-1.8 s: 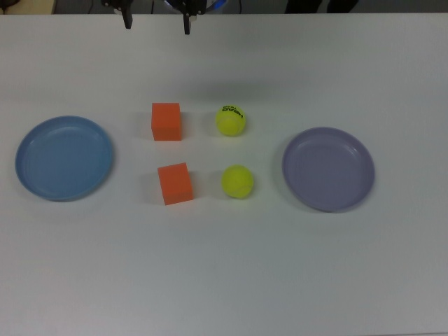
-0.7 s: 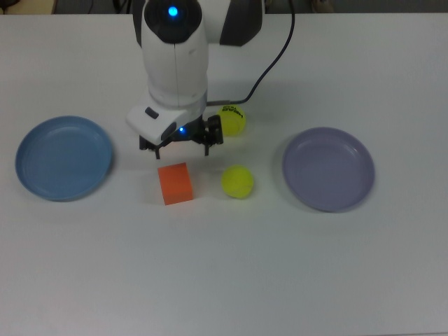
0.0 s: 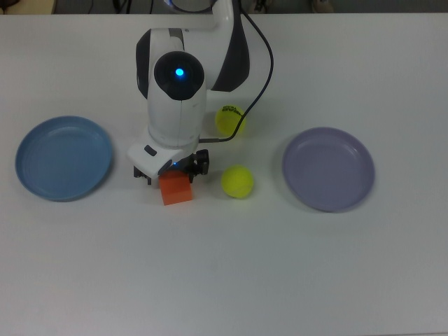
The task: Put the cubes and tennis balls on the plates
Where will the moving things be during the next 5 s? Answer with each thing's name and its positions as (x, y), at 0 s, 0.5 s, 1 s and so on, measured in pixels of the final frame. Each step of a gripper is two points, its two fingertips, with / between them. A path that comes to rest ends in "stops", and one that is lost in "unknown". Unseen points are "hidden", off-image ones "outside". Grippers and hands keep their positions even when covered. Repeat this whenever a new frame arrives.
orange cube: (175, 183) (124, 179) (98, 170) (78, 163) stops
orange cube: hidden (167, 122) (167, 122) (167, 122) (167, 122) (167, 122) (166, 121) (142, 109) (80, 95) (54, 122) (33, 138)
gripper: (153, 182)/(192, 181) (119, 177)/(148, 179) (65, 159)/(93, 162) (60, 156)/(96, 160) (72, 122)/(117, 123) (148, 119)/(188, 118) (151, 122)/(189, 121) (146, 111)/(173, 110) (64, 97)/(94, 96) (29, 134)/(59, 135) (29, 137)/(59, 139)

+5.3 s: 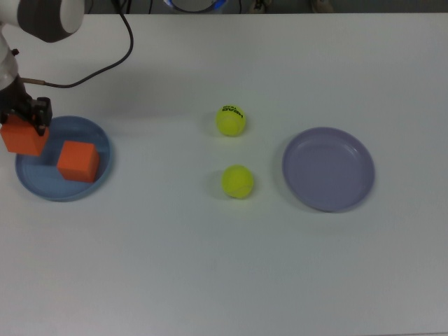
orange cube: (25, 134) (40, 146) (43, 150) stops
yellow tennis ball: (237, 181) (237, 181) (237, 181) (237, 181) (237, 181) (240, 181) (243, 181) (301, 164) (318, 161) (307, 165) (299, 165)
gripper: (16, 131)/(45, 134) (30, 141)/(58, 143) (18, 135)/(62, 140) (163, 163)/(207, 161) (217, 168)/(259, 166) (217, 180)/(257, 179) (228, 180)/(257, 180) (298, 162)/(325, 157) (304, 162)/(331, 157) (286, 130)/(329, 128) (237, 114)/(280, 115)

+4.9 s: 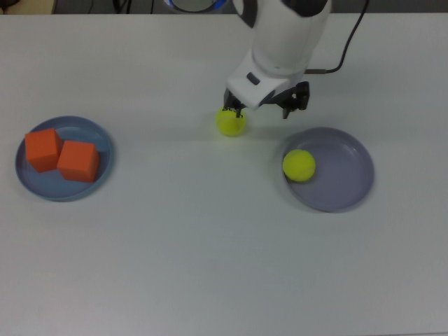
yellow tennis ball: (299, 165) (299, 165) (299, 165) (299, 165) (299, 165) (300, 176) (299, 174) stops
yellow tennis ball: (230, 120) (230, 120) (232, 119) (242, 116) (316, 123) (330, 159) (330, 158) (330, 150) (328, 146) stops
gripper: (241, 115)/(284, 116) (224, 115)/(263, 116) (210, 122)/(242, 123) (225, 119)/(253, 120) (304, 128)/(330, 124) (319, 163)/(345, 160) (312, 140)/(353, 139) (234, 70)/(281, 81) (191, 67)/(239, 69) (175, 55)/(227, 55) (169, 52)/(222, 52)

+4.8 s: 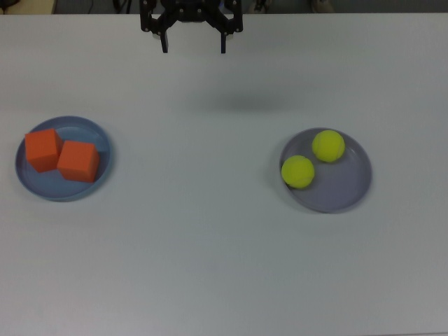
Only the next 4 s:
gripper: (170, 51)/(223, 51) (173, 57)/(225, 56) (189, 69)/(240, 67) (185, 66)/(236, 65) (185, 62)/(236, 60) stops

